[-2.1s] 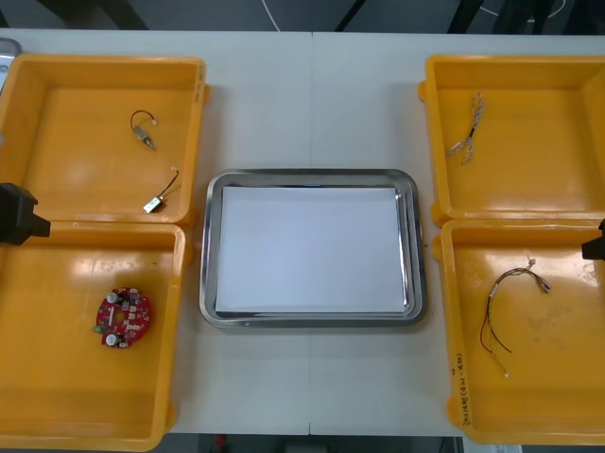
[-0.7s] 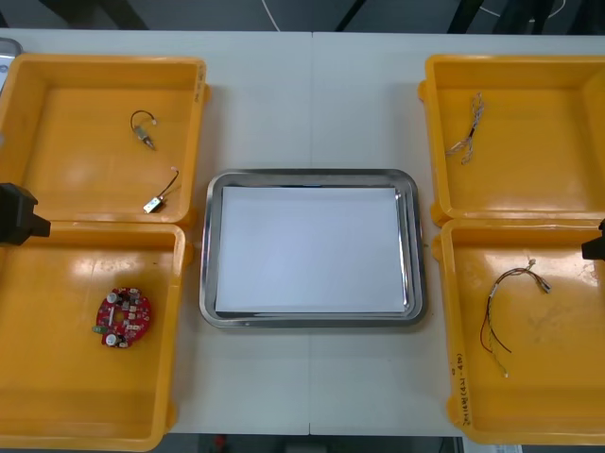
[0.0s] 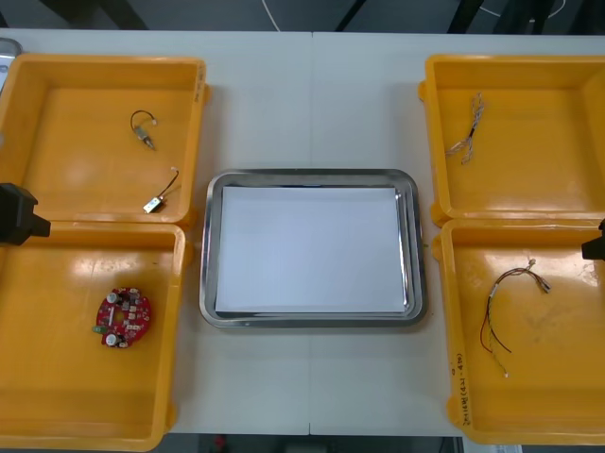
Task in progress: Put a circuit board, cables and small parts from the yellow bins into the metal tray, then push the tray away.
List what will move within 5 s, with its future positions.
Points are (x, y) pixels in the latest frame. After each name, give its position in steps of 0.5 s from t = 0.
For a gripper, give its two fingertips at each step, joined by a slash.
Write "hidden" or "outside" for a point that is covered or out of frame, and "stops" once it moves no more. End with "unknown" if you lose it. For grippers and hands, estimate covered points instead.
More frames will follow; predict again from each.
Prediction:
red circuit board: (123, 318) (123, 318) (123, 318) (123, 318) (123, 318) (123, 318) (123, 318) (123, 318) (123, 318) (121, 318) (109, 316)
robot's left gripper: (45, 232)/(8, 235) (45, 232)/(8, 235) (45, 232)/(8, 235) (47, 240)/(10, 243) (61, 272)/(26, 274) (90, 275)/(58, 277) (112, 281)/(82, 282) (121, 295)/(92, 296) (126, 296)/(98, 296) (121, 297)/(107, 297) (119, 296)/(110, 296)
robot's right gripper: (583, 253)/outside (583, 253)/outside (583, 253)/outside (583, 253)/outside (568, 260)/(603, 265) (546, 267)/(582, 276) (518, 286)/(553, 297) (508, 292)/(540, 308) (487, 288)/(515, 305) (480, 289)/(506, 308) (472, 290)/(498, 309)

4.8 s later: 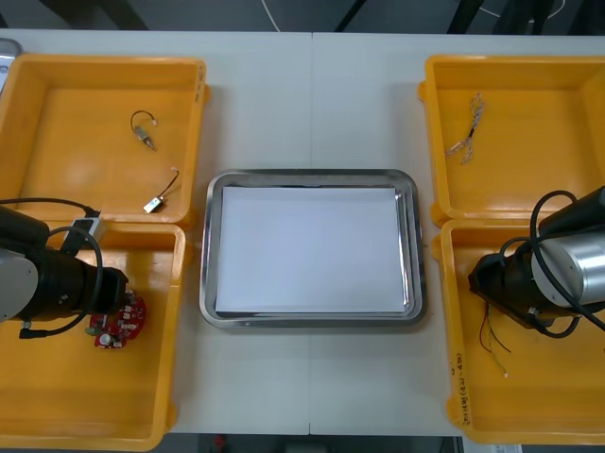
red circuit board: (117, 319) (97, 313) (78, 306) (95, 275) (140, 266) (195, 277) (237, 285) (250, 284) (253, 282) stops
red, black and yellow cable: (508, 305) (505, 304) (502, 304) (537, 293) (571, 272) (592, 257) (603, 240) (574, 245) (557, 251) (550, 252) (548, 250)
robot's left gripper: (118, 297)/(109, 297) (109, 297)/(99, 296) (83, 287)/(71, 287) (95, 248)/(84, 246) (143, 236)/(132, 235) (200, 248)/(189, 247) (238, 260)/(227, 259) (250, 262)/(240, 261) (252, 258)/(242, 258) (262, 260)/(233, 258) (257, 251)/(224, 250)
robot's right gripper: (475, 290)/(500, 308) (479, 297)/(486, 302) (484, 301)/(485, 302) (526, 287)/(527, 287) (562, 267)/(562, 268) outside outside (578, 260)/(578, 260) (559, 258)/(559, 258) (549, 258)/(550, 258) (549, 258)/(549, 258)

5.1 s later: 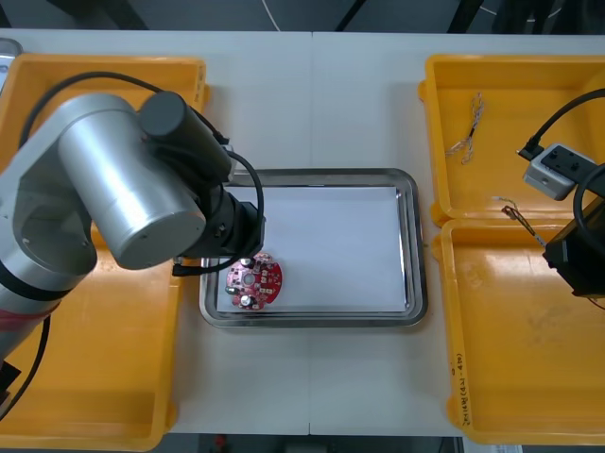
red, black and yellow cable: (548, 250) (508, 226) (445, 210) (389, 225) (368, 247) (360, 257) (355, 265) stops
robot's left gripper: (251, 242)/(218, 243) (190, 199)/(156, 207) (134, 179)/(101, 178) (119, 166)/(88, 163) (136, 176)/(108, 170) (164, 188)/(138, 183) (173, 201)/(148, 195) (172, 202)/(147, 198) (177, 206)/(152, 201) (177, 206)/(153, 201) (167, 205)/(161, 204)
robot's right gripper: (548, 257)/(548, 256) (505, 231)/(506, 230) (444, 214)/(444, 213) (389, 226)/(389, 225) (369, 243)/(369, 243) (354, 259)/(355, 259) (348, 276)/(348, 276) (349, 301)/(354, 271) (359, 302)/(364, 272) (358, 273)/(367, 242) (359, 225)/(378, 198)

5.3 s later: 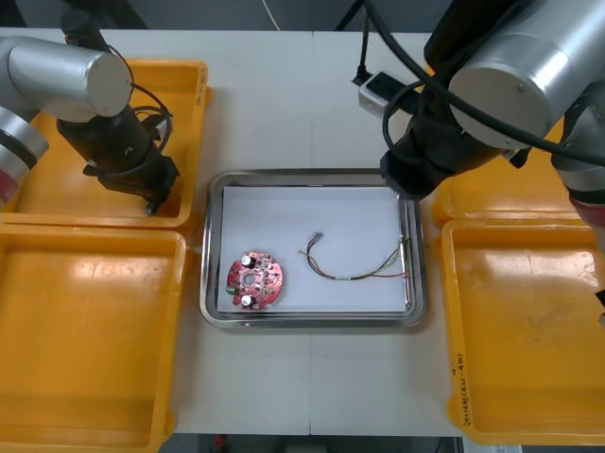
small metal solenoid with wire: (154, 203) (131, 176) (112, 154) (122, 142) (158, 157) (202, 188) (237, 213) (238, 211) stops
robot's left gripper: (164, 203)/(158, 202) (149, 175)/(144, 172) (124, 150)/(118, 147) (129, 128)/(121, 126) (184, 133)/(175, 132) (232, 182)/(223, 181) (247, 204)/(239, 203) (248, 205)/(240, 204) (247, 206)/(239, 206) (257, 209)/(228, 208) (257, 206)/(226, 202)
robot's right gripper: (391, 187)/(415, 164) (449, 133)/(479, 116) (490, 96)/(525, 85) (515, 104)/(551, 100) (553, 99)/(593, 99) (540, 97)/(577, 103) (509, 88)/(541, 96) (483, 96)/(510, 110) (471, 118)/(496, 132) (455, 134)/(478, 148) (454, 140)/(477, 154)

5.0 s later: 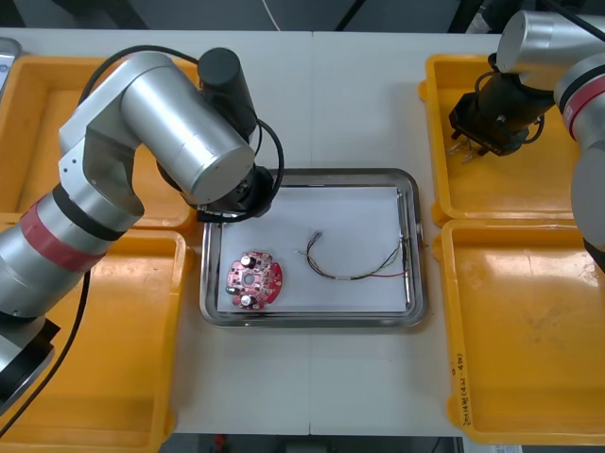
white and purple cable: (470, 131) (471, 132) (482, 120) (518, 101) (526, 94) (505, 109) (493, 127) (454, 160) (407, 179) (374, 187) (357, 199)
robot's left gripper: (257, 206)/(226, 202) (209, 161)/(175, 164) (170, 149)/(137, 158) (149, 142)/(118, 154) (149, 131)/(123, 146) (141, 130)/(117, 146) (145, 128)/(122, 144) (155, 138)/(132, 153) (148, 143)/(142, 147) (149, 147)/(142, 151) (147, 136)/(139, 139)
robot's right gripper: (454, 140)/(477, 154) (464, 146)/(465, 146) (481, 130)/(481, 131) (523, 104)/(524, 104) (537, 90)/(538, 90) (512, 124)/(513, 124) (509, 133)/(510, 132) (464, 175)/(464, 175) (414, 179)/(414, 179) (383, 176)/(384, 176) (365, 195)/(365, 195)

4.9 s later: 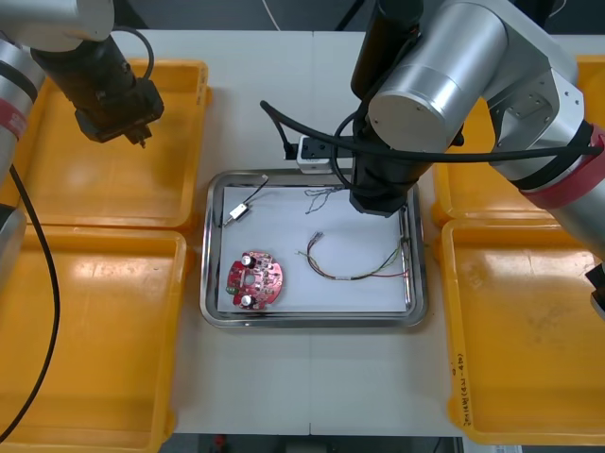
small metal solenoid with wire: (139, 130) (137, 123) (140, 126) (147, 126) (153, 123) (160, 123) (180, 127) (209, 143) (240, 166) hidden hidden
white and purple cable: (355, 196) (358, 210) (357, 216) stops
robot's left gripper: (148, 139)/(140, 142) (143, 130)/(135, 133) (150, 136)/(141, 138) (158, 130)/(148, 132) (162, 129)/(153, 131) (167, 129)/(158, 130) (189, 130)/(180, 131) (220, 145)/(210, 146) (247, 171)/(237, 172) (262, 201)/(254, 201) (267, 214)/(259, 214)
robot's right gripper: (364, 190)/(364, 190) (361, 205)/(361, 205) (359, 225)/(360, 212) (355, 235)/(358, 208) (373, 226)/(379, 199) (390, 176)/(401, 148) (423, 147)/(440, 119) (493, 146)/(515, 121) (566, 167)/(598, 148) (589, 202)/outside (577, 231)/outside

